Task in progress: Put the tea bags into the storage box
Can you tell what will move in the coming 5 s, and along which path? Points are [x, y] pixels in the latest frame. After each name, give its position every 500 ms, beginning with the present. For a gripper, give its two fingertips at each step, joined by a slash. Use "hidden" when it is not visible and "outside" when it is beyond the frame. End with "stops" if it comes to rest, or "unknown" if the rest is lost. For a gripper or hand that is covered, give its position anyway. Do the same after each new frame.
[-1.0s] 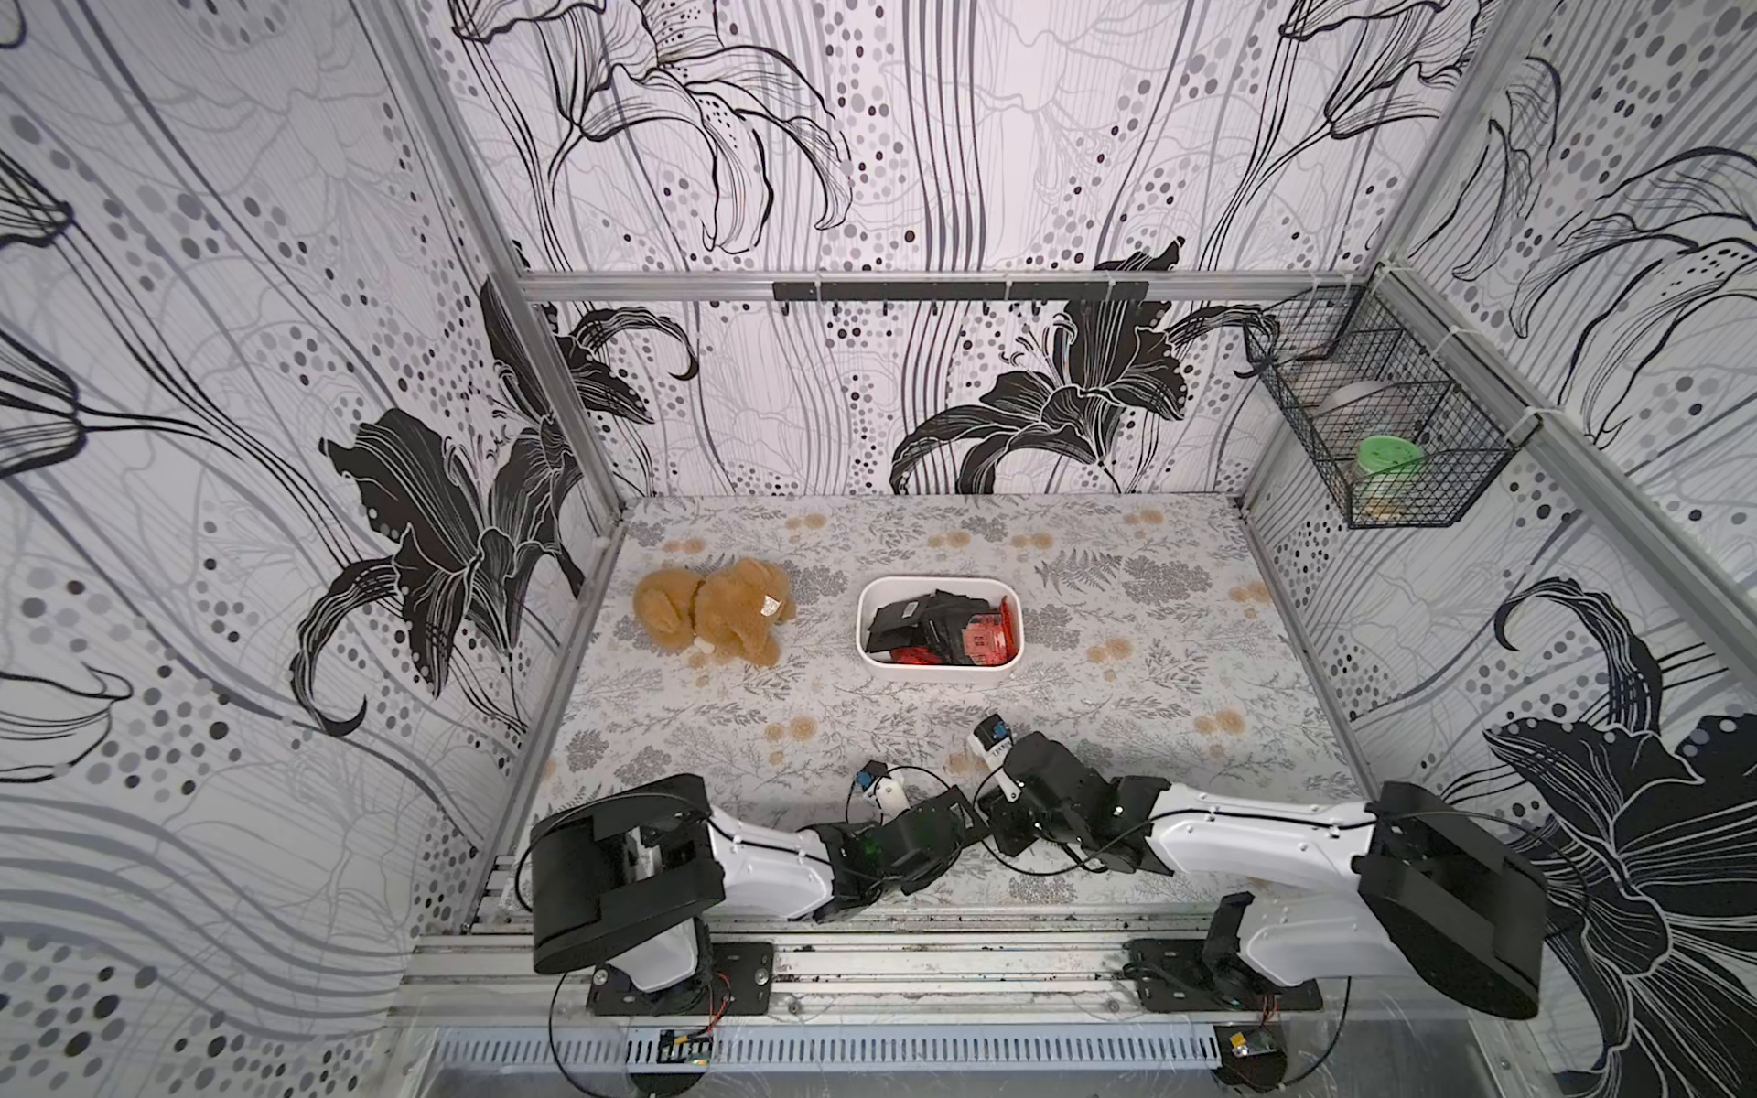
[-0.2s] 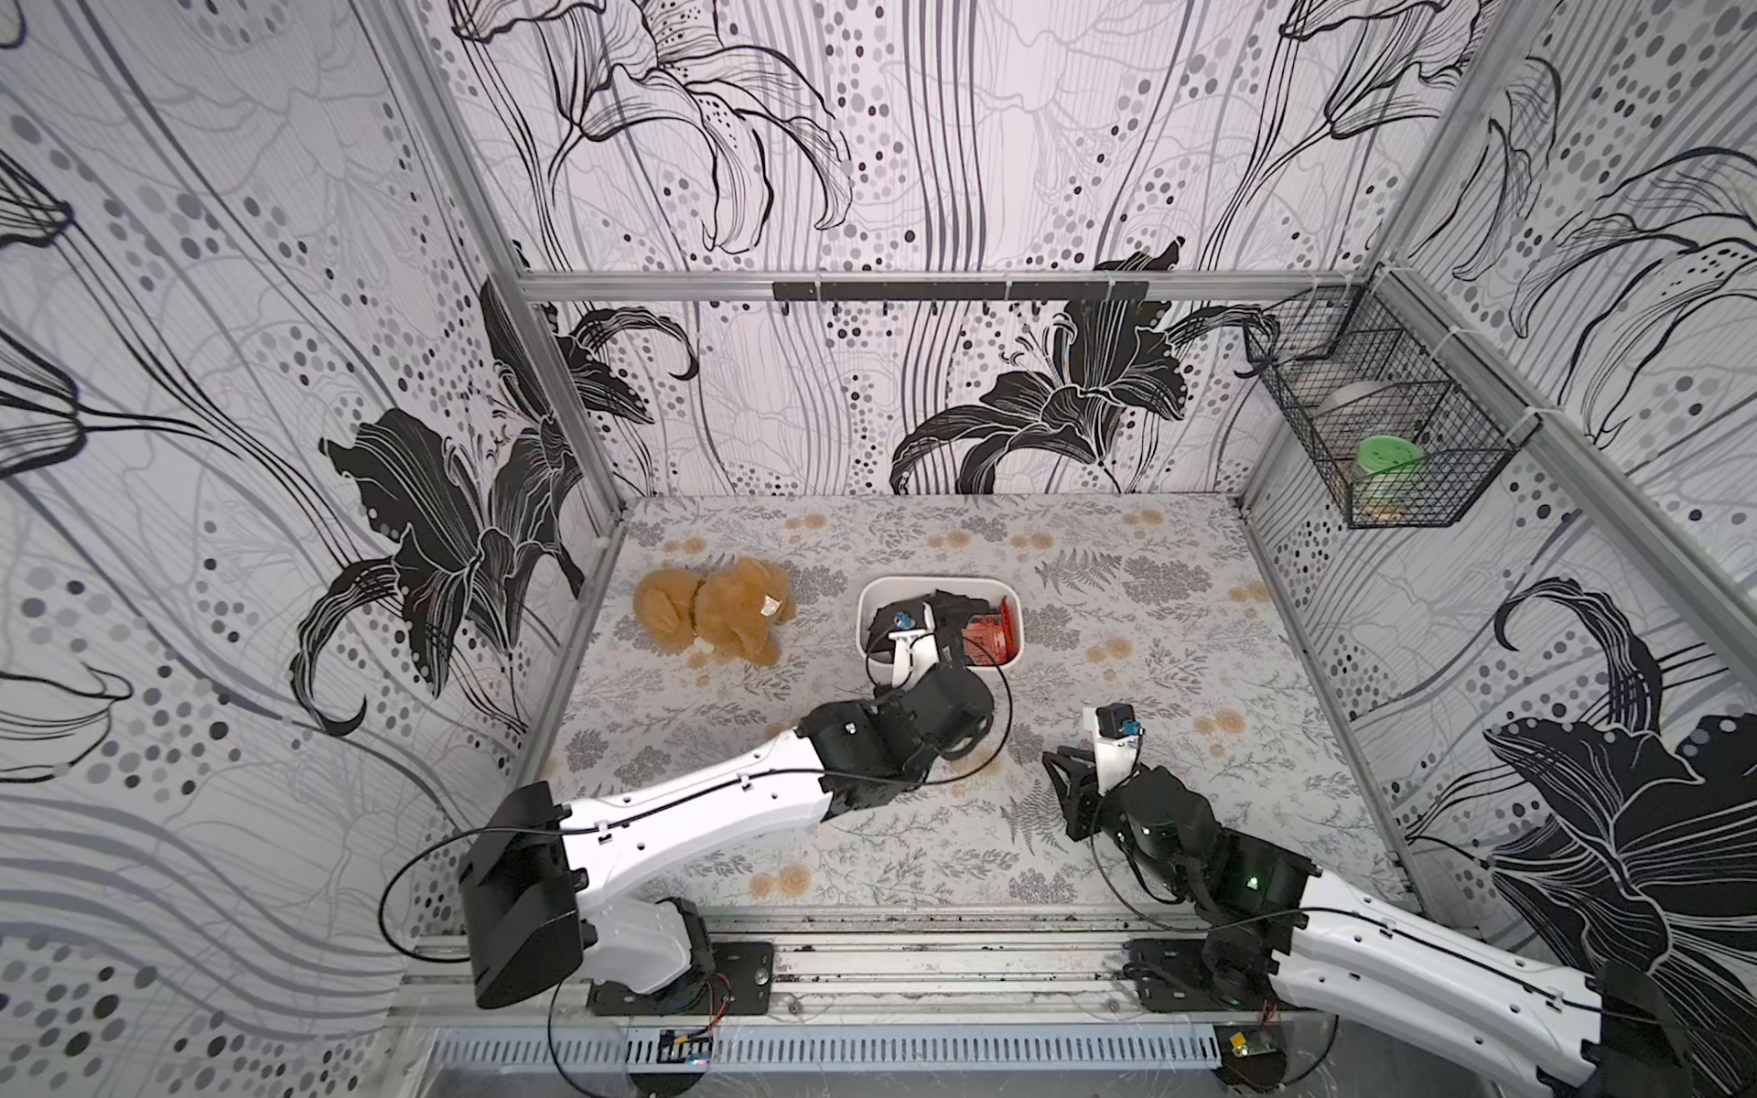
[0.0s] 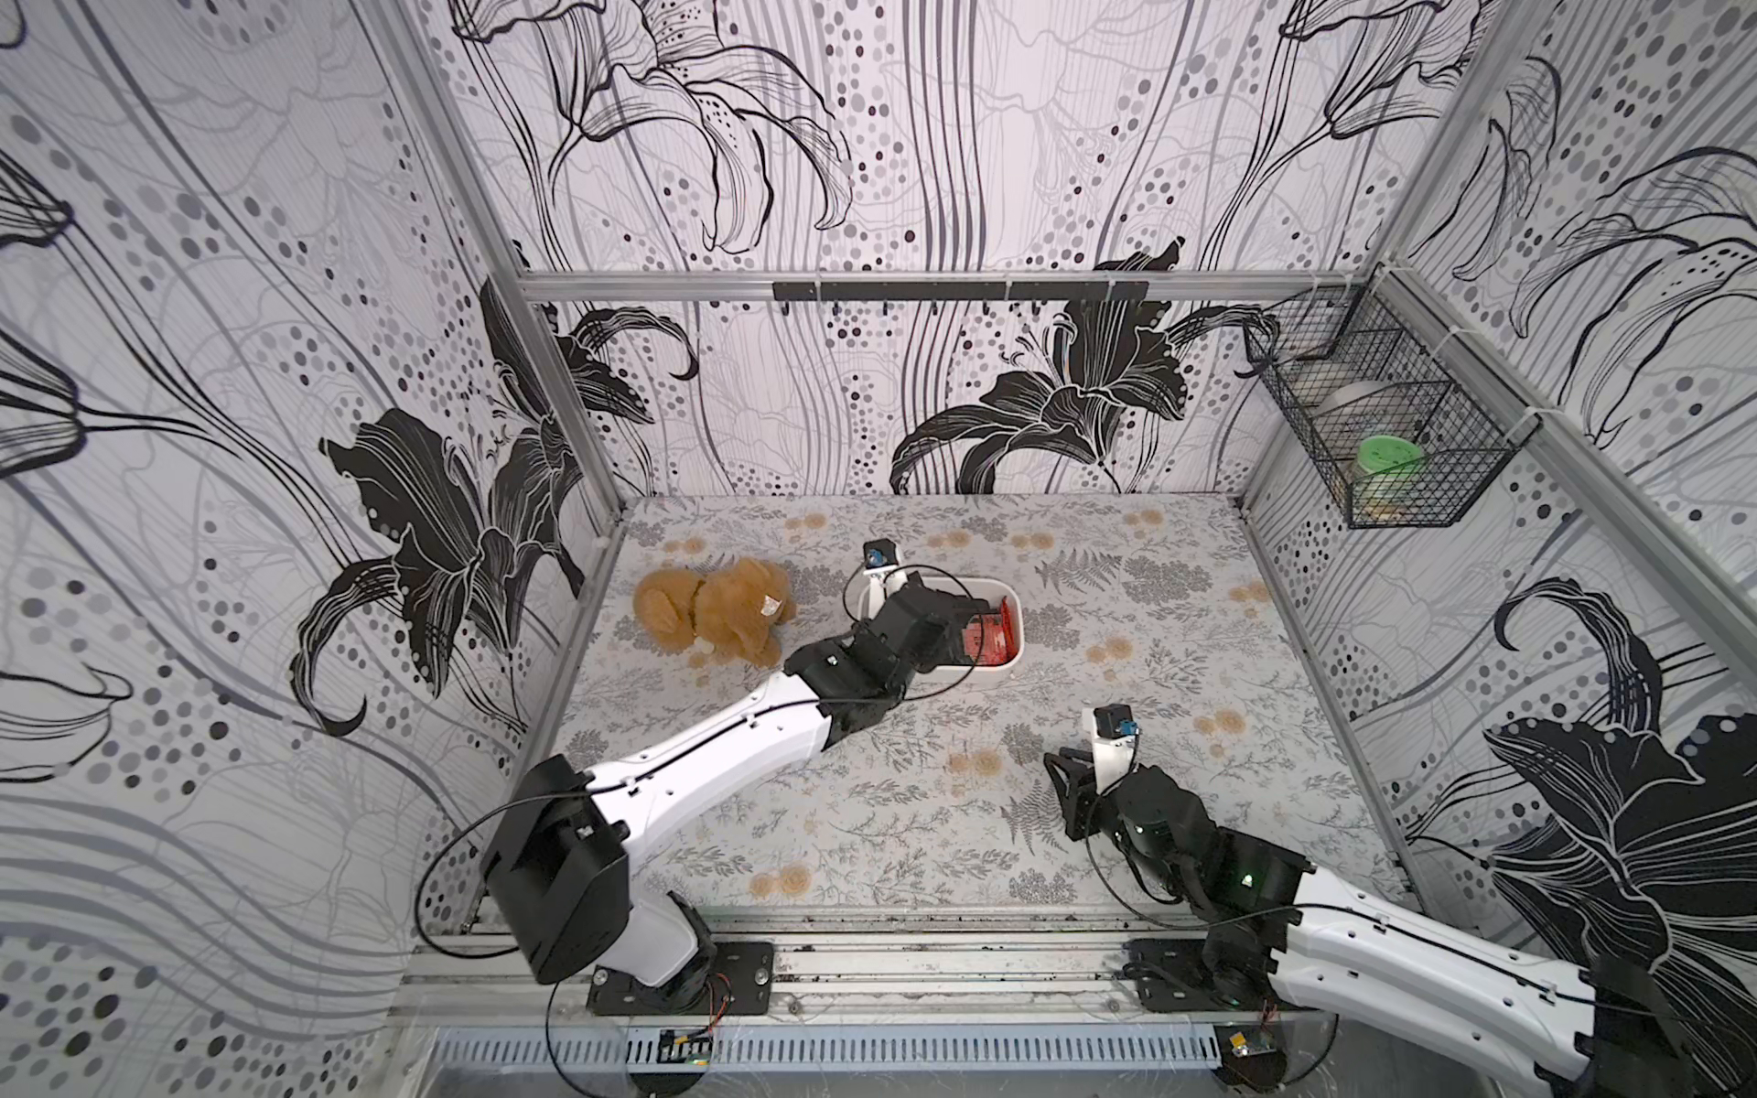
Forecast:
left gripper: [972, 604]/[983, 618] [959, 607]/[966, 624] [939, 609]/[947, 629] [869, 612]/[893, 619] [799, 614]/[840, 610] [727, 648]/[779, 641] [684, 668]/[736, 663] [672, 657]/[721, 650] [678, 651]/[728, 645] [681, 631]/[733, 626] [681, 631]/[733, 626]
right gripper: [1043, 758]/[1065, 747] [1042, 761]/[1065, 750] [1040, 763]/[1065, 752] [1040, 745]/[1082, 736] [1040, 727]/[1099, 720] [1072, 678]/[1138, 674] [1124, 657]/[1190, 654] [1138, 655]/[1204, 652] stops

